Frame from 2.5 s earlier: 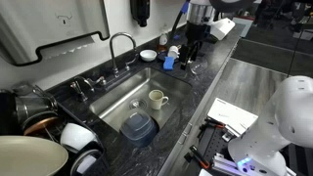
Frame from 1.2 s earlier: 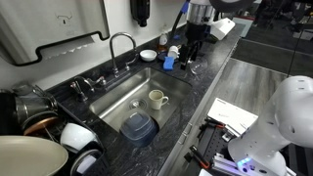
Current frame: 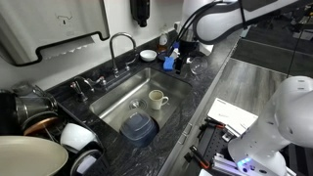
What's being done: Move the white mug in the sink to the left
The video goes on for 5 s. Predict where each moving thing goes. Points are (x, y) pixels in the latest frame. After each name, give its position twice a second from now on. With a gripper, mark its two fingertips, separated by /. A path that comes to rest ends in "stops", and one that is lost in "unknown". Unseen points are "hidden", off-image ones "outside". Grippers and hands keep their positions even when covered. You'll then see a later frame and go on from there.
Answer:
white mug: (157, 100) (157, 100) (157, 100) (157, 100) (157, 100) (157, 100) (157, 100) (156, 99) (154, 99) (146, 95) (138, 93)
gripper: (183, 62)/(178, 72) (174, 67)/(174, 79) (170, 77)/(172, 88) (166, 84)/(166, 92) (166, 89)/(165, 98) (167, 95)/(166, 103) (168, 99)/(167, 105) (166, 100)/(165, 102) (164, 97)/(163, 99) (154, 89)/(154, 91) (143, 88)/(143, 90)

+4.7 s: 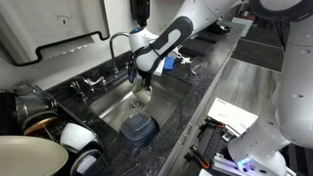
white mug: (142, 93) (135, 94) (127, 95) (127, 96) (130, 97) (130, 99) (121, 99) (124, 102) (125, 104) (129, 105) (128, 105)
gripper: (149, 88)/(148, 89) (139, 89)/(139, 91) (131, 87)/(131, 89) (131, 87)/(131, 89) (134, 89)/(134, 91) (134, 91)/(134, 93) (124, 92)/(124, 93) (130, 97)/(130, 99) (132, 98)/(132, 100) (139, 102)/(139, 103) (138, 101)/(138, 102)

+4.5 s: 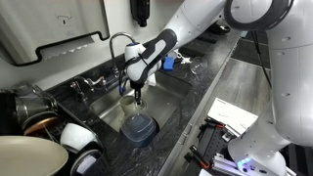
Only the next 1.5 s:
gripper: (139, 102)/(139, 104) (138, 101)/(138, 102) (134, 99)/(134, 103) (134, 97)/(134, 105)

